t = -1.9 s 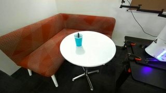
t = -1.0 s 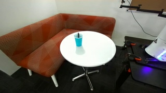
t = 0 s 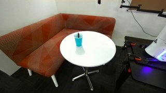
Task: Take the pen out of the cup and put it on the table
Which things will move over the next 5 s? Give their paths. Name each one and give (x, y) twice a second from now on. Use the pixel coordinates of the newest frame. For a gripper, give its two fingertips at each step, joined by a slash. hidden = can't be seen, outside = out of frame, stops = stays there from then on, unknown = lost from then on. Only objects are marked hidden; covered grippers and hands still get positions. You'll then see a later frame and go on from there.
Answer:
gripper: outside/(99, 3) (105, 1)/(94, 5) (100, 3)/(90, 6) (101, 1)/(91, 3) outside/(90, 2) (98, 4)/(88, 5) (94, 11)/(84, 10) (90, 17)/(81, 17) (84, 21)/(74, 22) (84, 26)/(75, 27) (83, 29)/(74, 30)

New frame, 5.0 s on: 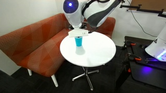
gripper: (83, 29)/(74, 30) (83, 29)/(74, 30) (82, 30)/(73, 31) (81, 31)/(75, 31) (80, 32)/(75, 33) (80, 34)/(76, 34) (81, 34)/(76, 35) (81, 34)/(77, 35) (81, 35)/(76, 35) (81, 35)/(77, 36) (79, 36)/(78, 36)

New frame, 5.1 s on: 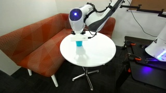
gripper: (79, 36)/(78, 36) (79, 36)/(78, 36) (79, 35)/(78, 35) (80, 33)/(79, 33) (81, 30)/(80, 30) (82, 26)/(80, 26) (83, 24)/(82, 24) (87, 20)/(86, 19) (89, 16)/(88, 16) (93, 26)/(92, 26) (94, 32)/(93, 31)

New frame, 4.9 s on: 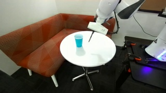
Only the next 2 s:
black pen: (91, 36) (91, 39) (92, 43) (92, 45) (92, 45)
gripper: (94, 31)/(93, 31) (93, 35)/(92, 34) (94, 38)/(93, 38) (97, 39)/(91, 37) (100, 35)/(91, 33)

